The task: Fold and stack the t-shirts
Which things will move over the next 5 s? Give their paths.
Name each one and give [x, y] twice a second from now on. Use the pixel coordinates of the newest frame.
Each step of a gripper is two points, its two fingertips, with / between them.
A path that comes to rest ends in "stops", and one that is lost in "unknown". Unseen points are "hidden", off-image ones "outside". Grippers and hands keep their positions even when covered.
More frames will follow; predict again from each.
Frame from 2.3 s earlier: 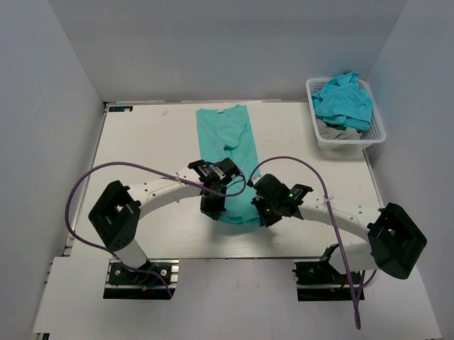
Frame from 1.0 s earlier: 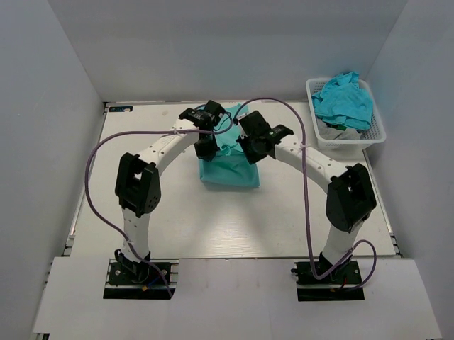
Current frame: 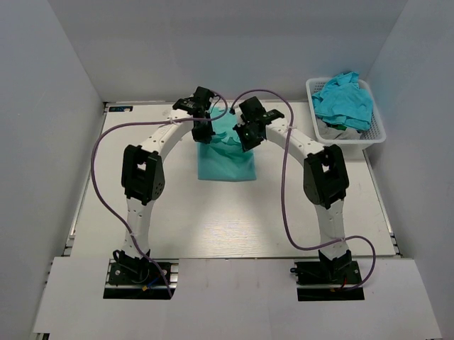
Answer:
robot's left gripper: [208, 142]/[208, 142] [198, 152]/[210, 148] [186, 146]/[205, 139] [159, 152]/[181, 143] [150, 161]/[172, 152] [157, 165]/[179, 156] [184, 179]/[203, 171] [196, 183]/[206, 179] [204, 182]/[204, 182] [197, 183]/[200, 182] [192, 178]/[201, 175]
robot's right gripper: [245, 149]/[245, 149] [236, 149]/[253, 143] [233, 147]/[251, 142] [202, 150]/[213, 146] [198, 146]/[210, 143] [206, 138]/[220, 135] [247, 160]/[264, 160] [246, 176]/[258, 177] [250, 177]/[250, 177] stops

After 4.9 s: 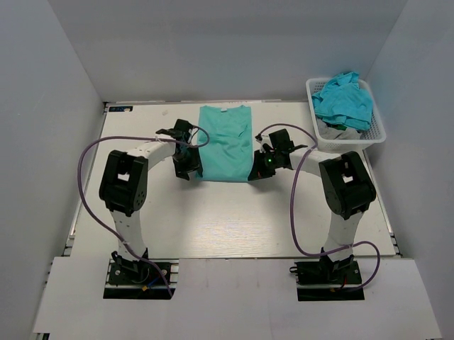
teal t-shirt: [225, 144] [224, 149] [229, 169] [227, 173] [226, 173] [223, 170] [221, 164] [221, 164] [219, 170] [215, 191] [214, 194]
robot's left gripper: [190, 179]/[202, 176] [198, 181]/[198, 181] [198, 187]/[198, 187] [198, 170]/[198, 170] [201, 158]/[201, 158] [200, 147]/[200, 147] [199, 140]/[208, 134] [197, 138]/[214, 128] [206, 177]/[222, 167] [200, 201]/[219, 192] [187, 166]/[205, 161]
robot's right gripper: [249, 179]/[249, 179] [251, 182]/[251, 182] [257, 195]/[257, 195] [258, 189]/[258, 189] [255, 175]/[255, 175] [251, 165]/[251, 165] [247, 148]/[255, 152] [249, 144]/[260, 148] [234, 153]/[244, 157] [231, 183]/[243, 185] [237, 181]/[252, 180]

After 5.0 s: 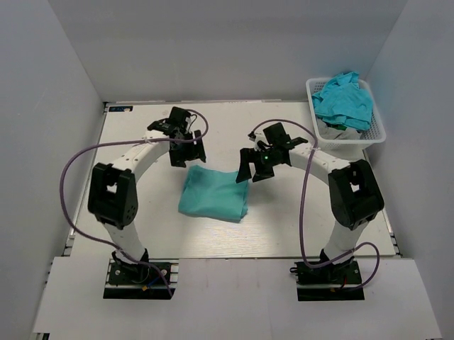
teal t-shirt: [214, 194] [212, 194] [211, 191] [209, 187] [206, 182] [206, 179] stops
robot's left gripper: [187, 166]/[205, 161] [196, 169]/[196, 169] [196, 169]/[196, 169] [194, 160]/[194, 160] [184, 155]/[192, 153] [172, 136]/[192, 129] [194, 156]/[210, 148] [191, 159]/[207, 151] [171, 145]/[191, 136] [189, 174]/[205, 164] [188, 189]/[203, 178]
robot's right gripper: [237, 181]/[252, 180] [235, 174]/[252, 174] [237, 173]/[237, 173] [237, 170]/[237, 170] [233, 161]/[239, 162] [226, 150]/[242, 151] [215, 161]/[228, 161] [221, 160]/[233, 162] [230, 150]/[244, 149] [209, 178]/[220, 174] [218, 195]/[228, 193]

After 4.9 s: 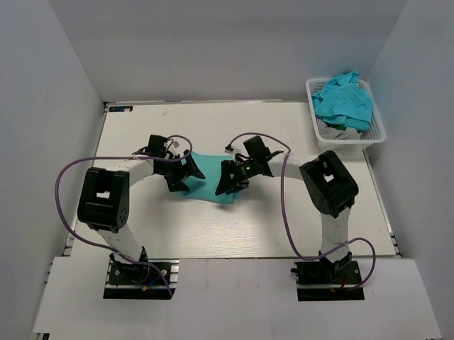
teal t-shirt: [208, 178] [211, 178] [212, 178] [211, 174] [197, 157] [167, 143] [143, 135] [137, 131] stops
robot's left gripper: [188, 189]/[204, 178] [182, 189]/[199, 178] [175, 180]/[191, 172] [189, 182]/[191, 181] [175, 159]/[175, 159] [136, 148]/[136, 148] [115, 137]/[115, 137] [107, 132]/[112, 132] [92, 127]/[114, 125] [121, 130]/[144, 119] [154, 161]/[174, 154]
robot's right gripper: [216, 194]/[226, 192] [226, 192]/[237, 188] [229, 180]/[241, 174] [234, 179]/[246, 173] [239, 176]/[252, 172] [241, 163]/[253, 158] [246, 160]/[261, 155] [244, 157]/[259, 153] [241, 158]/[255, 154] [252, 170]/[266, 165] [263, 178]/[280, 176]

